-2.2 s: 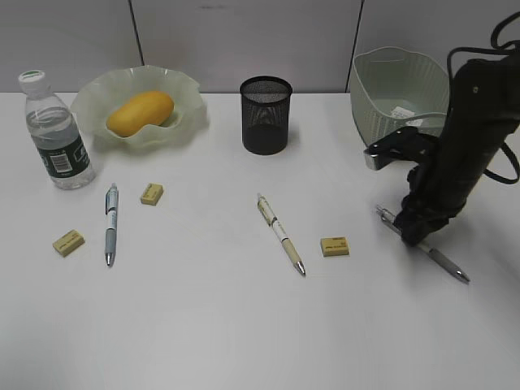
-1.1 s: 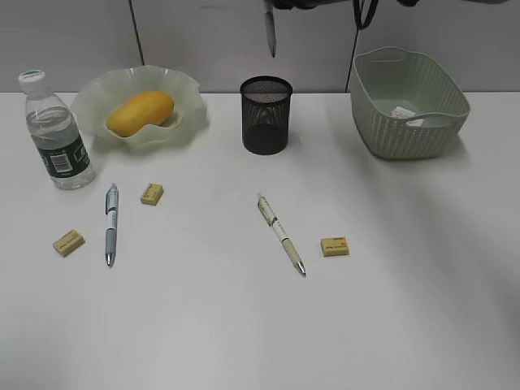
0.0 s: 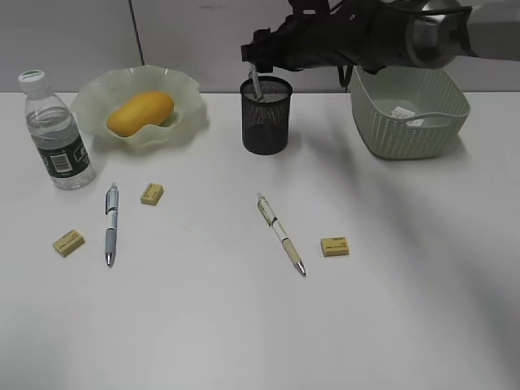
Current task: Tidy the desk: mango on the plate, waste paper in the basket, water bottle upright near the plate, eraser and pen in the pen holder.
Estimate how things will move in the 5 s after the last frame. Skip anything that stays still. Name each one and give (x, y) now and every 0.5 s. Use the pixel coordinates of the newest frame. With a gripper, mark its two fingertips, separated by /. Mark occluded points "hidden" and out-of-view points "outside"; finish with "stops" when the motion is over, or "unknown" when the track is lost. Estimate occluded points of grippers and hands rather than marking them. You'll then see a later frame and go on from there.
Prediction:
robot's left gripper: outside outside outside outside outside outside (7, 205)/(46, 199) (69, 186)/(103, 181) (81, 208)/(113, 204) (88, 206)/(119, 204) (95, 221)/(118, 219)
robot's right gripper: (251, 55)/(281, 52) (238, 82)/(268, 76) (319, 126)/(353, 118) (372, 101)/(414, 93) (463, 219)/(509, 202) outside outside outside outside outside outside

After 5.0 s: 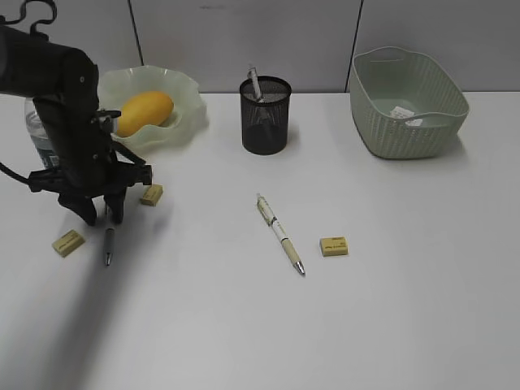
blue and white pen: (111, 224) (104, 225) (107, 202) (158, 88) (203, 7) (227, 31) (248, 54) (247, 54) (272, 109) stops
robot's left gripper: (95, 220)/(118, 218) (103, 221)/(111, 220) (107, 194)/(114, 194) (127, 66)/(134, 64) outside (252, 30)/(258, 30) (247, 53)/(267, 55) (245, 53)/(271, 55) (257, 56)/(267, 57) (261, 62)/(265, 62) (241, 50)/(251, 52)

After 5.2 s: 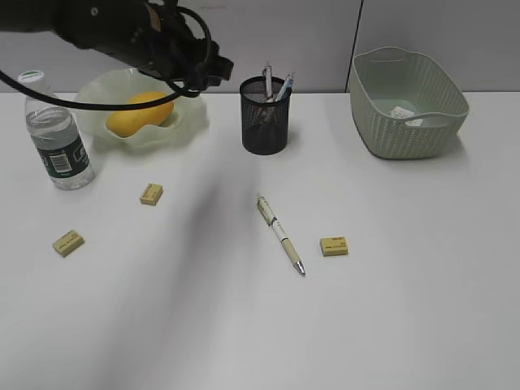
beige and white pen: (281, 234) (281, 234) (281, 234) (281, 234) (281, 234) (281, 234) (281, 234) (281, 234) (281, 234) (283, 235) (260, 169)
robot's left gripper: (189, 70)/(217, 78) (84, 168)/(117, 183) (19, 214)/(53, 229) outside outside outside outside outside stops
robot's right gripper: outside outside (507, 229)/outside (424, 172)/(468, 160) (378, 139)/(419, 131) (287, 187)/(323, 169) (262, 225)/(293, 206) (265, 227)/(295, 211) (269, 237)/(295, 225) (278, 234)/(285, 231) (256, 176)/(263, 173)

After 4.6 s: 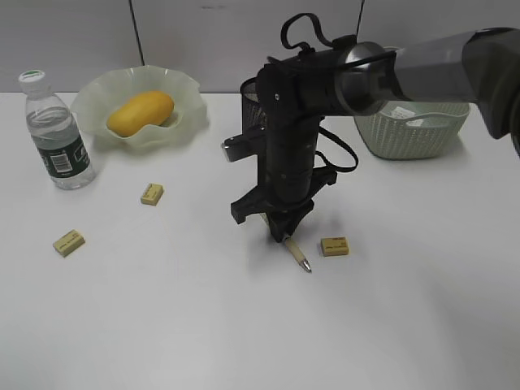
beige and white pen: (283, 235) (257, 158) (253, 36) (239, 25) (254, 58) (260, 81) (259, 96) stops
robot's left gripper: outside outside outside outside outside outside outside outside outside outside outside/(14, 250)
robot's right gripper: (277, 233)/(285, 230) (252, 159)/(260, 157) (246, 28)/(253, 26) (236, 24)/(243, 21) (255, 69)/(262, 67) (244, 75)/(273, 68) (259, 45)/(296, 35) (312, 55)/(355, 40) (376, 112)/(418, 99) (474, 249)/outside outside

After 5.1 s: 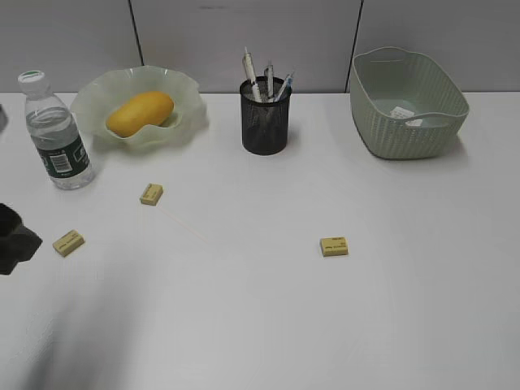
yellow eraser: (68, 243) (68, 243) (68, 243) (68, 243) (68, 243) (68, 243) (111, 175) (204, 47) (242, 55) (264, 80) hidden
robot's left gripper: outside/(26, 247) (13, 208)/(49, 226) (36, 222)/(63, 240) (55, 227)/(78, 243) (66, 234)/(79, 244) (69, 240)/(80, 247) (102, 182)/(114, 187) (200, 32)/(214, 32) (244, 39)/(257, 38) (254, 55)/(266, 53) (252, 57)/(271, 54)

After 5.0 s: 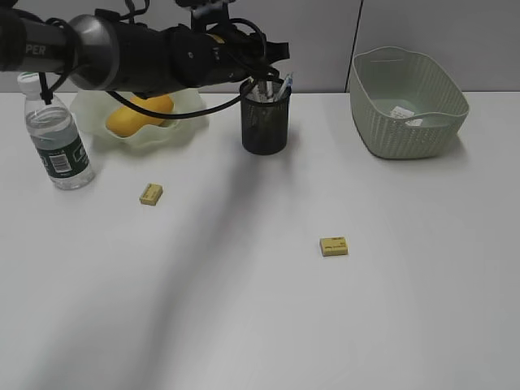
yellow eraser: (335, 246) (335, 246) (335, 246) (335, 246) (335, 246) (335, 246) (335, 246) (335, 246) (335, 246) (337, 246) (324, 210)
robot's left gripper: (252, 58)/(271, 55) (252, 68)/(273, 70) (165, 122)/(186, 133) (112, 136)/(134, 149) outside/(30, 217) outside outside outside stops
robot's right gripper: outside outside outside outside outside (502, 274)/outside (382, 238)/(428, 221) (325, 238)/(369, 233) (317, 242)/(357, 237) (322, 254)/(351, 249) (318, 230)/(340, 225)

